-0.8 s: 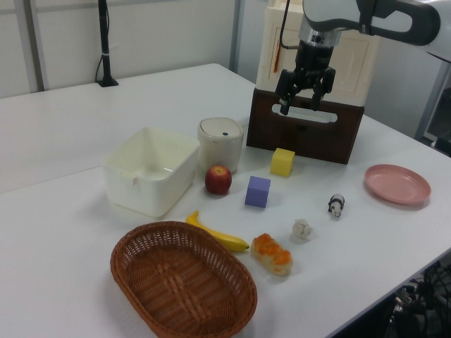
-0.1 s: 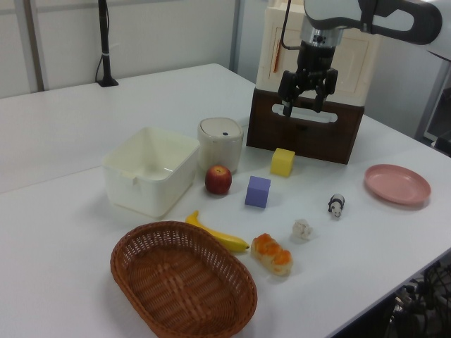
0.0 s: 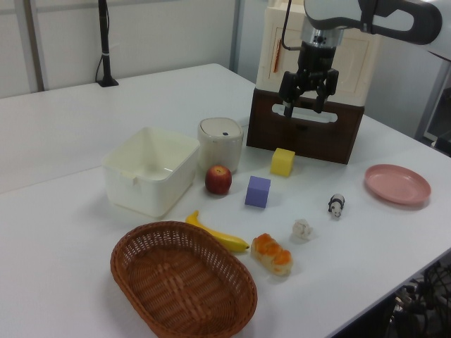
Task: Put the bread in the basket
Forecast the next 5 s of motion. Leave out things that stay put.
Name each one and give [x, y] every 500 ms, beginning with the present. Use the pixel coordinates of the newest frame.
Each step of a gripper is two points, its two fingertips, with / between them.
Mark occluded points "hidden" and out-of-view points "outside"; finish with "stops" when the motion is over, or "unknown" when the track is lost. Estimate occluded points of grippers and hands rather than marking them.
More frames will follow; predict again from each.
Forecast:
bread roll: [271, 254] [271, 254] [271, 254] [271, 254] [271, 254] [271, 254] [271, 254] [271, 254] [271, 253] [267, 237] [262, 201]
gripper: [317, 112]/[289, 116] [322, 117]/[294, 122] [322, 139]/[294, 145] [315, 176]/[288, 184] [307, 201]/[281, 212] [293, 219]/[267, 231] [290, 232]/[265, 246] [286, 237]/[262, 253] [282, 245]/[263, 259] [270, 244]/[265, 247] [264, 199]/[261, 200]

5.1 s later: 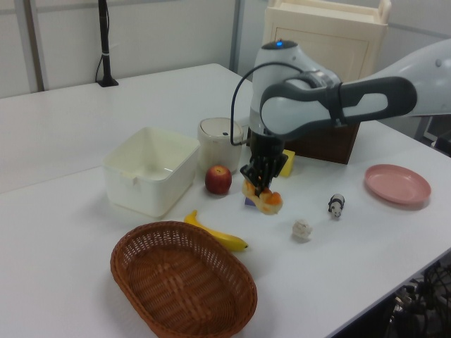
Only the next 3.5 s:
bread roll: [262, 196] [232, 206] [204, 225] [195, 247] [157, 270] [146, 276] stops
gripper: [263, 194]/[259, 196] [232, 202]/[228, 204] [205, 221]/[201, 223] [189, 237]/[185, 240] [201, 220]/[173, 241] [225, 189]/[195, 208] [293, 126]/[262, 138] [329, 111]/[301, 115]

